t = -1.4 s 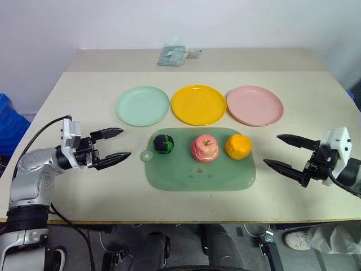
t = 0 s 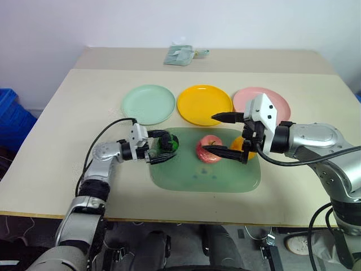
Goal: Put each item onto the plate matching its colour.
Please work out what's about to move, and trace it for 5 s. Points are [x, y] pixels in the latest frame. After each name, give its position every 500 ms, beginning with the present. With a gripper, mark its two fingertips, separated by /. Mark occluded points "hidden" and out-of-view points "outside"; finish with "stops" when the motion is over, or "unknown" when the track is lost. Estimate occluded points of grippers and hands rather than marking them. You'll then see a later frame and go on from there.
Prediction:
dark mangosteen with green leaves: [169, 143] [166, 143] [166, 143] [154, 111] [144, 104] stops
pink apple: [210, 149] [209, 149] [209, 149] [209, 149] [208, 149] [204, 148] [203, 146] [215, 124] [253, 93] [252, 100] [251, 107]
left gripper: [170, 133]/[177, 154] [171, 134]/[180, 150] [170, 136]/[179, 147] [158, 100]/[164, 109] [151, 88]/[153, 108] [158, 114]/[162, 136] [158, 126]/[160, 149] [157, 122]/[161, 146] [152, 106]/[161, 129] [152, 111]/[160, 134] [152, 115]/[158, 139]
right gripper: [211, 117]/[201, 146] [213, 118]/[203, 146] [215, 118]/[205, 146] [213, 106]/[200, 134] [213, 106]/[200, 131] [213, 126]/[203, 150] [207, 130]/[197, 150] [217, 113]/[208, 127] [250, 86]/[244, 92] [245, 107]/[238, 119] [241, 127]/[231, 146]

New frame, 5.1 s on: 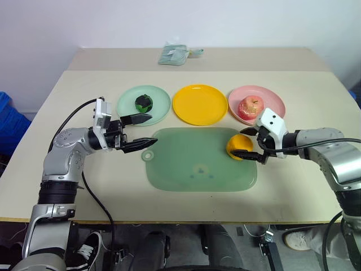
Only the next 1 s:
yellow-orange citrus fruit: [240, 147] [225, 102] [212, 80]
right gripper: [240, 132]/[230, 152] [228, 89]/[216, 108] [215, 68]/[202, 85]

